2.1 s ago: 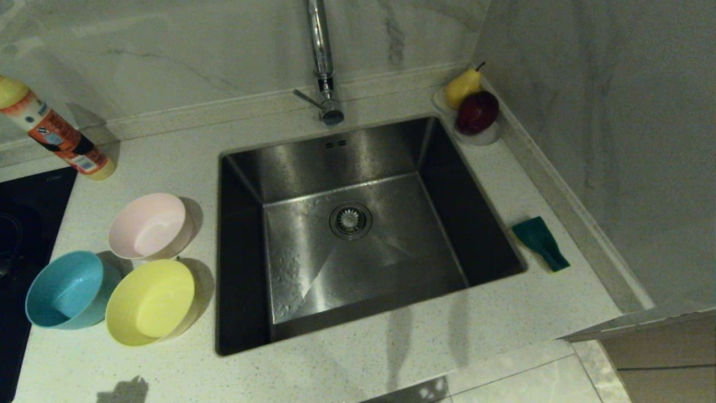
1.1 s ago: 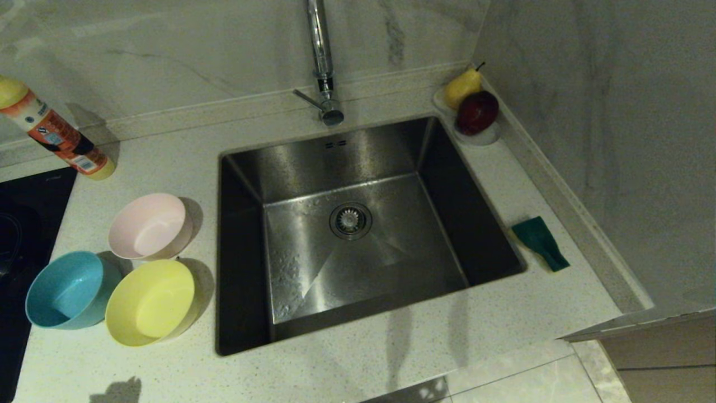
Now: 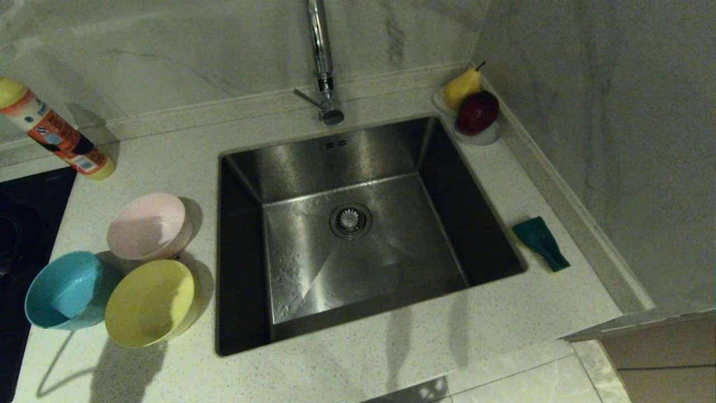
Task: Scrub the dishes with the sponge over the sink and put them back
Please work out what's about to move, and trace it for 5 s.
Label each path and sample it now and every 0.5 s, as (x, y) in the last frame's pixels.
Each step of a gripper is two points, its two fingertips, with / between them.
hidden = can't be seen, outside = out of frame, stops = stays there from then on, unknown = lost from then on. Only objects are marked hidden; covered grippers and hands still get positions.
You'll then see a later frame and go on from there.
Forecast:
robot's left gripper: outside (44, 170)/(46, 170) (38, 168)/(62, 157) (24, 174)/(72, 149) (30, 166)/(86, 139) (23, 154)/(83, 130) (33, 149)/(93, 129) (42, 149)/(99, 129) (41, 143)/(99, 124) (48, 148)/(104, 130) (62, 144)/(91, 134)

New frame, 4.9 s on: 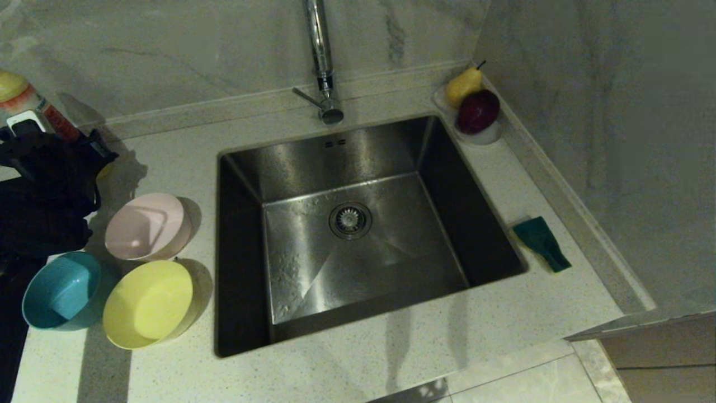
orange and yellow dish soap bottle: (54, 124) (44, 114) (14, 90) (2, 92) (1, 105) (3, 127) (5, 116) (112, 98) (234, 79) (352, 82) (463, 110)
robot's left gripper: (60, 144)/(93, 133) (56, 138)/(84, 128) outside/(29, 81) outside outside/(10, 55) outside/(46, 105) (6, 103)/(61, 137) (134, 75)/(180, 117) (231, 56)/(273, 95) (301, 93)/(337, 131) (380, 137)/(409, 174)

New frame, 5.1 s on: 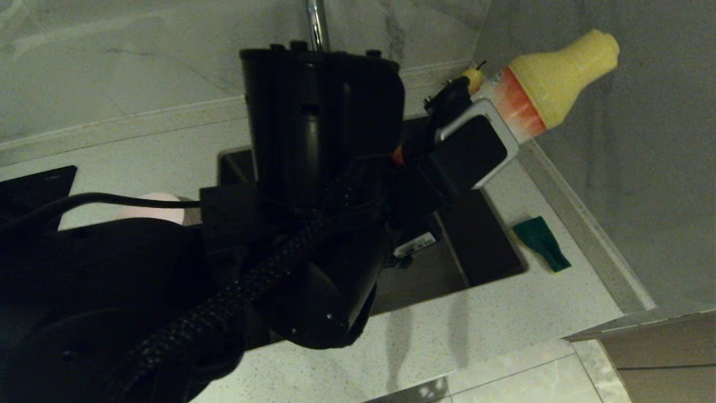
orange and yellow dish soap bottle: (492, 118) (516, 197) (506, 225) (508, 249) (494, 260) (489, 269) (486, 277) (483, 285) (478, 286) (476, 275) (477, 265)
robot's left gripper: (394, 151)/(421, 188) (436, 200)/(453, 235) (439, 214)/(453, 245) (449, 227)/(457, 258) (437, 233)/(440, 264) (437, 245)/(438, 274) (435, 253)/(434, 281) (435, 254)/(433, 282) (431, 255)/(428, 283) (427, 247)/(425, 274) (431, 239)/(430, 266)

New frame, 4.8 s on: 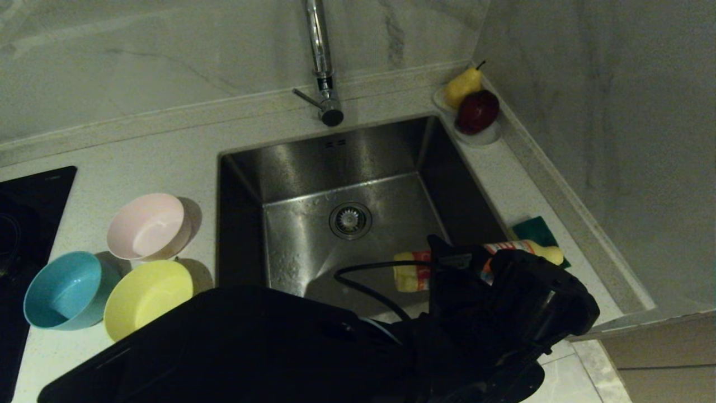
orange and yellow dish soap bottle: (479, 265) (475, 264) (473, 264) (474, 265) (474, 265) (478, 247) (471, 247) (470, 252) (471, 248) stops
robot's left gripper: (431, 238)/(430, 265) (427, 239)/(425, 266) (429, 236)/(427, 263) (430, 238)/(427, 265) (432, 239)/(429, 266) (432, 222)/(431, 249) stops

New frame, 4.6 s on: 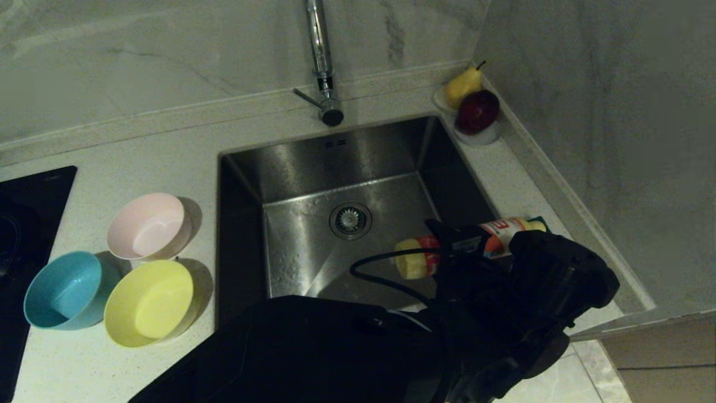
orange and yellow dish soap bottle: (472, 245) (475, 248) (479, 245) (489, 189) (453, 78) (352, 11) hidden hidden hidden hidden hidden
robot's left gripper: (429, 223)/(427, 249) (431, 226)/(427, 253) (435, 225)/(433, 252) (431, 184)/(442, 210) (390, 82)/(424, 111) outside outside outside outside outside outside

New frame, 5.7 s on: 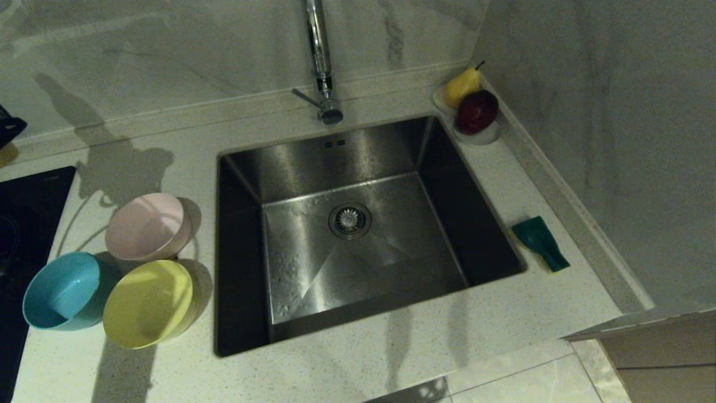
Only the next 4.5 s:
orange and yellow dish soap bottle: (2, 140) (9, 148) (25, 146) (41, 143) (46, 145) (52, 146) (56, 146) (47, 137) (50, 135) (57, 142)
robot's left gripper: outside outside/(17, 147) (17, 169)/(49, 153) (31, 169)/(60, 153) (32, 165)/(60, 149) (39, 170)/(66, 154) (42, 167)/(68, 151) (32, 159)/(60, 143) (28, 151)/(56, 134) (44, 159)/(70, 143)

